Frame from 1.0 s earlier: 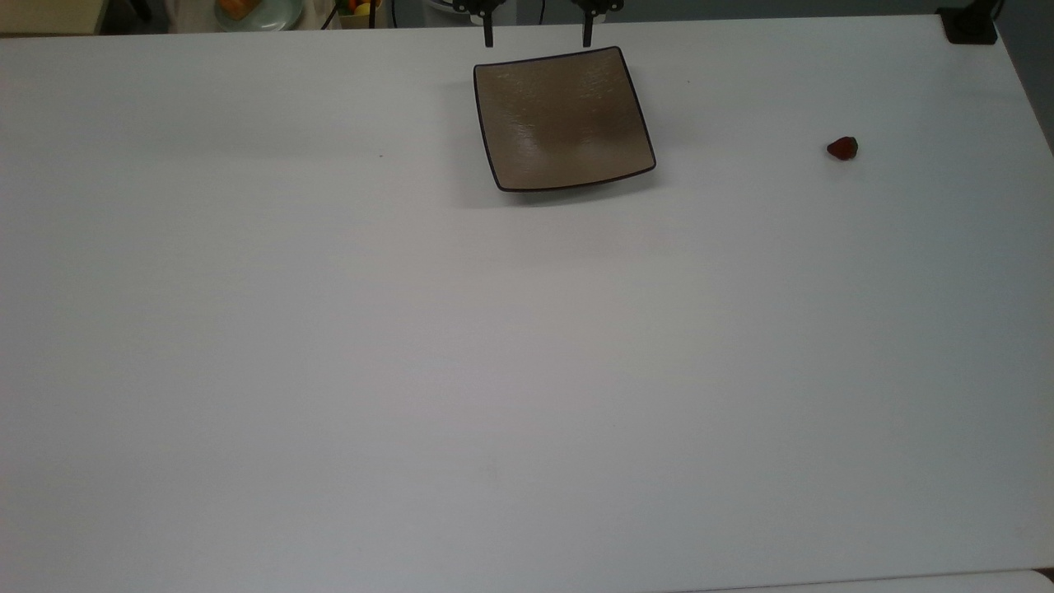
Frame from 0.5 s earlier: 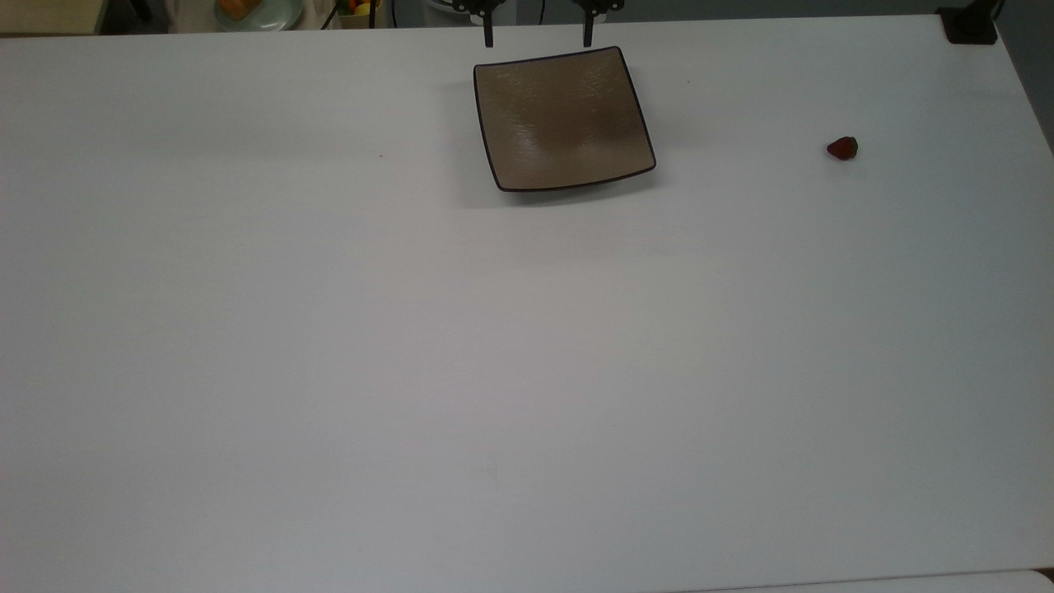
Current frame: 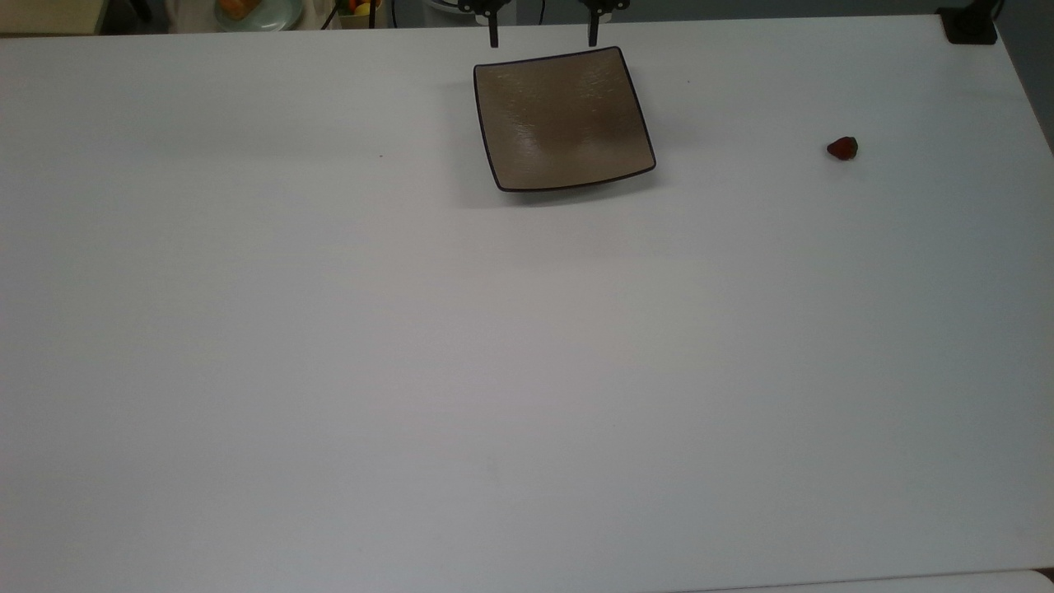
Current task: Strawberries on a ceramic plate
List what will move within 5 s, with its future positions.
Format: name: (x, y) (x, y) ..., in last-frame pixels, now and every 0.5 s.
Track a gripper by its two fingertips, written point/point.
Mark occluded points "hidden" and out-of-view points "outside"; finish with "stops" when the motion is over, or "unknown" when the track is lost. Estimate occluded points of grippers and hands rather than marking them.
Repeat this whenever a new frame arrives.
red strawberry: (843, 148) (843, 148) (843, 148) (843, 148) (843, 148) (843, 148) (843, 148) (843, 148) (846, 152) (846, 114) (792, 34)
gripper: (500, 36)/(587, 34) (583, 15)/(671, 6) (715, 14)/outside (791, 52)/(859, 30) (814, 91)/(874, 67) (819, 141)/(873, 115) (820, 162)/(868, 135) (827, 166)/(860, 145) (836, 164)/(852, 154) (843, 124)/(860, 114) (780, 26)/(804, 19)

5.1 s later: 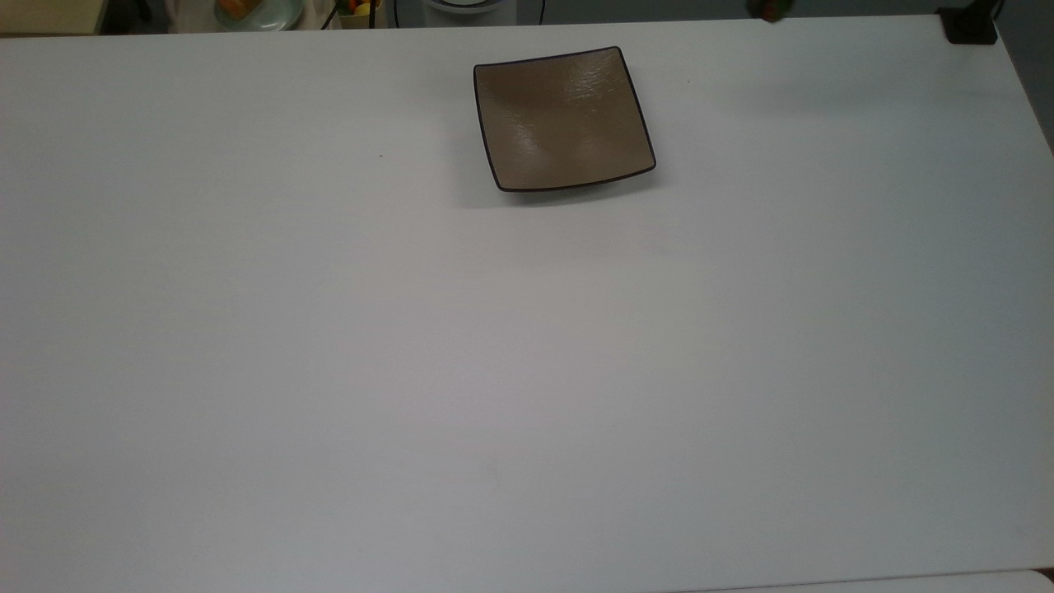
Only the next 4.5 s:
red strawberry: (772, 10) (635, 48) (580, 83) (563, 111) (558, 127) stops
gripper: (749, 9)/(774, 4) (621, 46)/(648, 45) (565, 80)/(590, 78) (555, 117)/(578, 116) (552, 134)/(574, 133) (533, 132)/(596, 128) (529, 98)/(603, 97) (470, 27)/(555, 32) (425, 19)/(513, 22) (448, 50)/(537, 48)

